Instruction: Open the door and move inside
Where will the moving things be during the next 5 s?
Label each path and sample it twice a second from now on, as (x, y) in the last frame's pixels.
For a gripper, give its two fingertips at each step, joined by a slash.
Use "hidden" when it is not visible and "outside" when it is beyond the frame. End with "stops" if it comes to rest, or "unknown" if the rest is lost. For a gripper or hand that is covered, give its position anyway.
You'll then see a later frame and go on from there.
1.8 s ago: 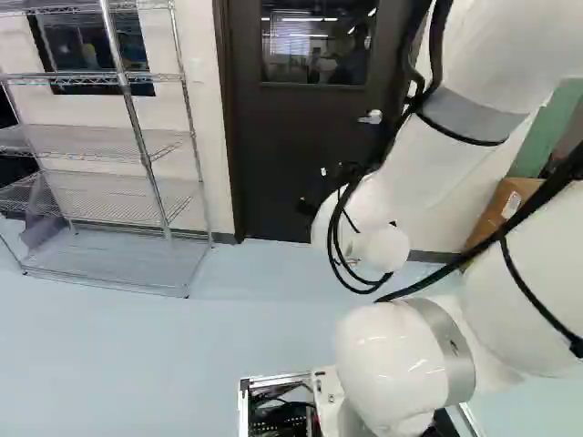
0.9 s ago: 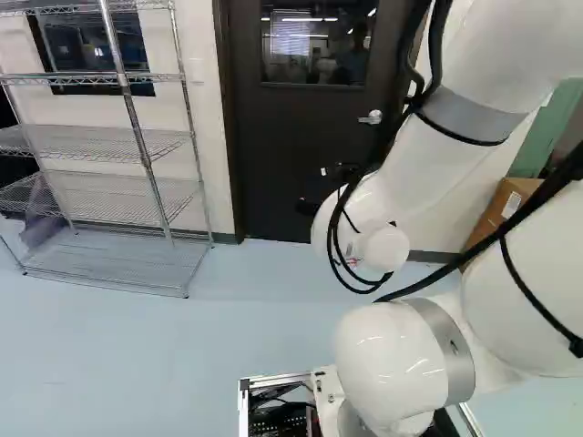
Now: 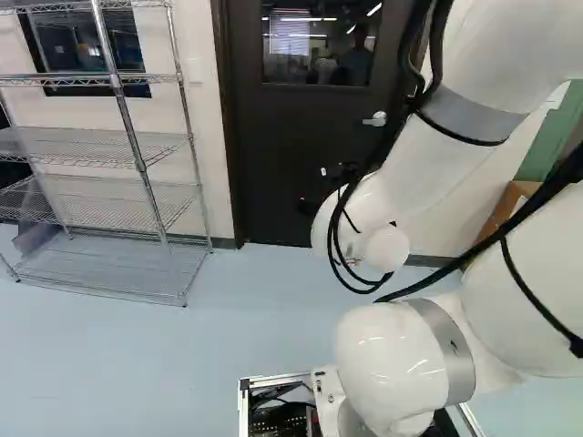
dark door with window and silver handle: (310, 119) (314, 121) (303, 125) (285, 129) (260, 135) (232, 140) (216, 145) stops
robot's right gripper: (302, 198)/(341, 196) (302, 198)/(341, 196) (302, 198)/(341, 196) (302, 198)/(341, 196) (302, 198)/(341, 196) (302, 198)/(341, 196) (302, 198)/(341, 196) (301, 192)/(340, 191) (300, 178)/(339, 177) (298, 164)/(336, 162) (288, 150)/(325, 146)

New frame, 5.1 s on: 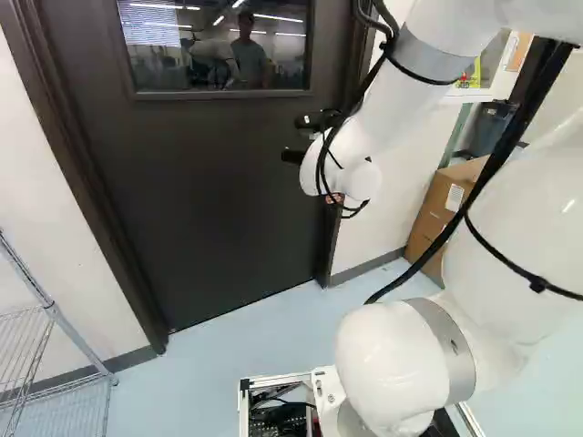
robot's right gripper: (286, 147)/(322, 143) (281, 133)/(316, 132) (280, 120)/(315, 121) (281, 114)/(316, 115) (285, 113)/(318, 113) (283, 121)/(316, 121) (283, 133)/(314, 133) (280, 143)/(311, 143) (280, 153)/(311, 152) (280, 161)/(310, 161) (280, 163)/(310, 163)

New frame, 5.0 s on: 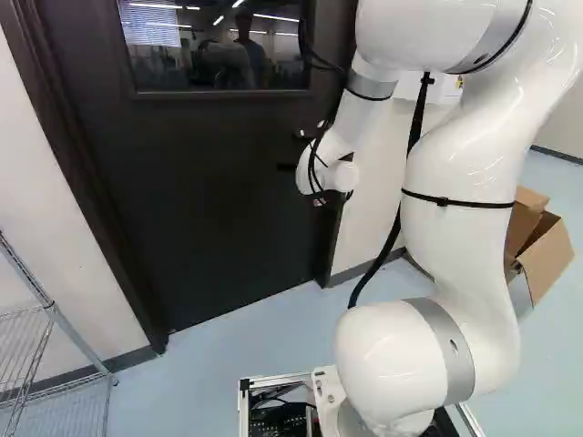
robot's right gripper: (280, 163)/(310, 163) (280, 156)/(311, 155) (281, 148)/(313, 148) (281, 138)/(314, 138) (281, 127)/(314, 127) (281, 127)/(315, 127) (282, 128)/(316, 128) (282, 128)/(316, 128) (282, 119)/(317, 120) (284, 115)/(318, 115) (283, 113)/(316, 114)

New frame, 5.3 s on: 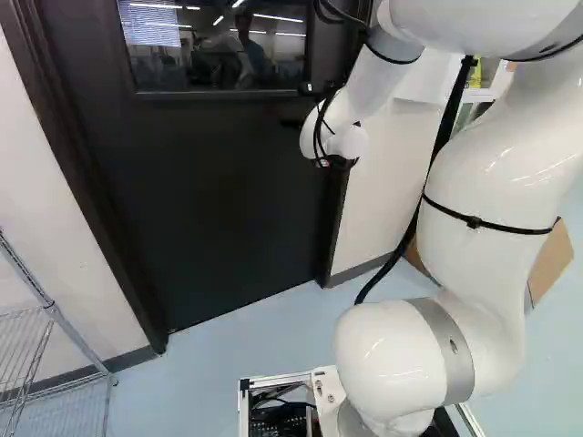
dark door with window and silver handle: (212, 147) (212, 147) (212, 147) (212, 146) (211, 146) (211, 146) (210, 146) (209, 145) (205, 144) (200, 143) (195, 142)
robot's right gripper: (283, 116)/(316, 117) (283, 126)/(315, 126) (284, 136)/(315, 136) (290, 145)/(320, 145) (293, 151)/(323, 152) (293, 151)/(323, 152) (290, 149)/(319, 149) (285, 148)/(313, 146) (279, 147)/(305, 143) (273, 147)/(298, 140) (267, 144)/(291, 137)

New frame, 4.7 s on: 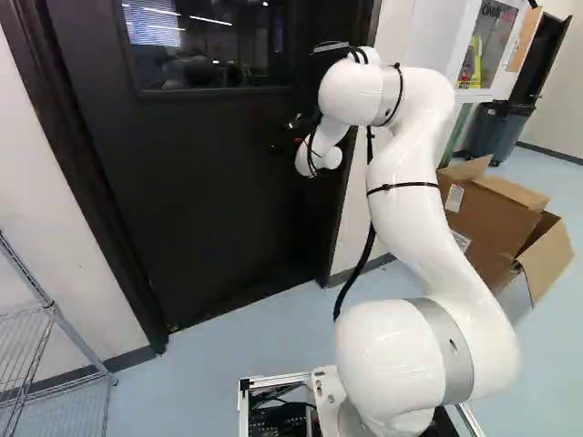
robot's right gripper: (271, 146)/(295, 139) (264, 143)/(287, 136) (261, 143)/(283, 136) (262, 146)/(286, 139) (263, 149)/(288, 142) (265, 151)/(292, 145) (270, 153)/(298, 149) (277, 155)/(306, 153) (282, 159)/(314, 158) (288, 164)/(321, 165) (290, 168)/(324, 169)

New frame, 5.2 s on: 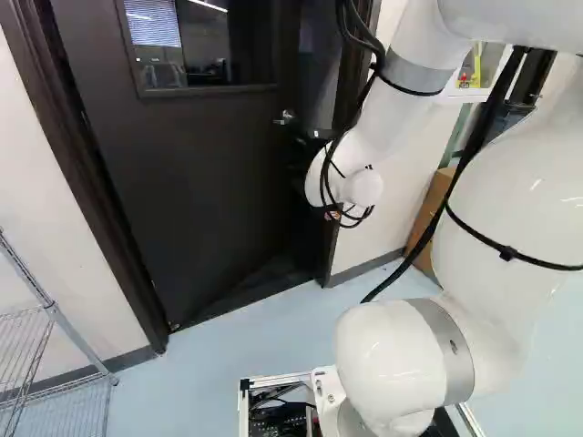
dark door with window and silver handle: (190, 141) (188, 143) (188, 147) (189, 152) (192, 156) (194, 160) (176, 168) (158, 178) (152, 184) stops

